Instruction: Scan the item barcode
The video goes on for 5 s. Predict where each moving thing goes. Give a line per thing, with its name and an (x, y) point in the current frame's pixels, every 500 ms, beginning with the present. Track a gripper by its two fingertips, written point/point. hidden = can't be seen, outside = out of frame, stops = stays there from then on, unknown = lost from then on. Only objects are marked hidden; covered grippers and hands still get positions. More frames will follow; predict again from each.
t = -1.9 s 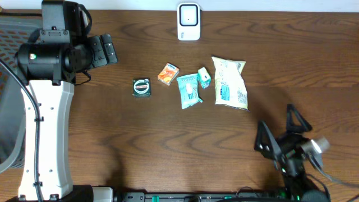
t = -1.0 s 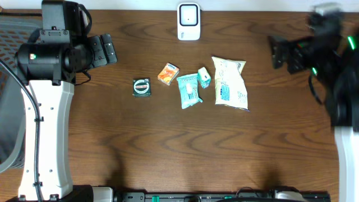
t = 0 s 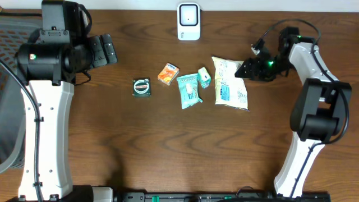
yellow snack bag: (231, 83) (230, 82) (259, 77) (265, 78) (266, 78) (270, 78) (270, 78) (239, 83) (223, 95) (222, 95) (229, 94)
robot's right gripper: (236, 76)/(247, 78) (234, 81)/(234, 81) (269, 55)/(269, 55) (264, 62)/(284, 60) (250, 74)/(277, 69) (260, 80)/(269, 77) (260, 76)/(260, 76) (245, 70)/(245, 70) (248, 83)/(258, 87) (226, 91)/(240, 95) (233, 91)/(233, 91)

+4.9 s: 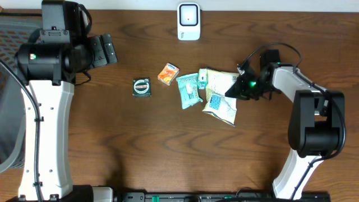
yellow snack bag: (222, 97) (258, 84) (277, 84) (254, 91) (231, 95) (231, 95) (233, 94) (237, 96) (242, 99) (245, 101) (245, 91)
robot's right gripper: (228, 95)/(228, 95) (272, 73)/(272, 73) (286, 83)/(286, 83) (238, 90)/(250, 86) (232, 73)/(252, 67) (210, 99)/(235, 89) (228, 102)/(230, 101) (226, 82)/(226, 82) (235, 94)/(236, 95) (264, 80)/(274, 86) (236, 98)/(254, 101)

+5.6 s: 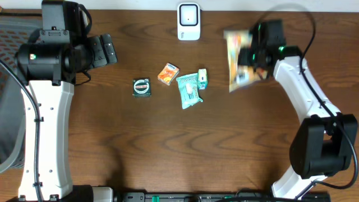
yellow snack bag: (245, 59) (217, 11) (202, 17) (185, 11) (188, 12) (240, 28) (302, 47) (332, 56) (342, 58) stops
robot's right gripper: (242, 54)/(242, 54) (214, 8)/(214, 8) (201, 19)/(201, 19) (184, 10)/(184, 10) (190, 14)/(190, 14) (227, 6)/(227, 6) (317, 25)/(326, 27) (303, 42)/(326, 52) (229, 61)/(243, 66) (197, 69)/(209, 67) (204, 79)/(213, 77)

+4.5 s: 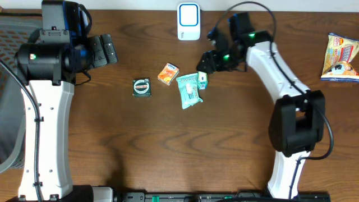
small green and white tissue pack: (203, 79) (206, 80) (218, 81) (218, 81) (217, 89) (215, 102) (214, 102) (211, 98) (204, 87) (211, 65) (205, 54)
robot's right gripper: (197, 69)/(209, 67) (204, 79)/(213, 77) (221, 82)/(236, 78) (207, 67)/(221, 58) (209, 84)/(217, 78) (209, 96)/(221, 89) (213, 97)/(223, 90) (213, 102)/(213, 102) (205, 87)/(205, 87) (213, 64)/(213, 64) (204, 56)/(204, 56)

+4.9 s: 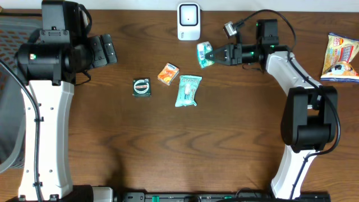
small green and white tissue pack: (205, 54) (203, 54) (186, 61) (188, 40) (186, 23) (185, 13) hidden hidden (311, 57) hidden (311, 57)
robot's right gripper: (206, 56)/(206, 56) (203, 56)/(203, 56) (189, 60)/(189, 60) (197, 18)/(197, 18) (191, 12)/(191, 12) (199, 4)/(199, 4) (270, 9)/(270, 9) (314, 45)/(335, 42) (277, 43)/(297, 48) (215, 60)/(233, 63) (192, 78)/(211, 80)

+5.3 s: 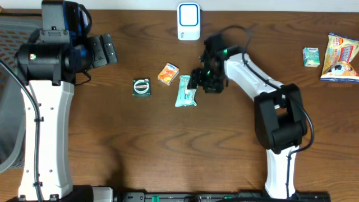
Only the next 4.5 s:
teal wipes packet: (188, 91) (205, 92) (221, 90) (234, 81) (222, 93) (223, 95) (223, 95) (219, 98) (211, 90) (193, 55)
robot's right gripper: (187, 89)/(203, 92) (189, 97)/(189, 97) (231, 87)/(231, 87) (242, 86)/(242, 86) (218, 100)/(230, 96) (207, 83)/(228, 79) (222, 86)/(242, 88) (220, 96)/(226, 97) (216, 96)/(216, 96) (195, 49)/(195, 49)

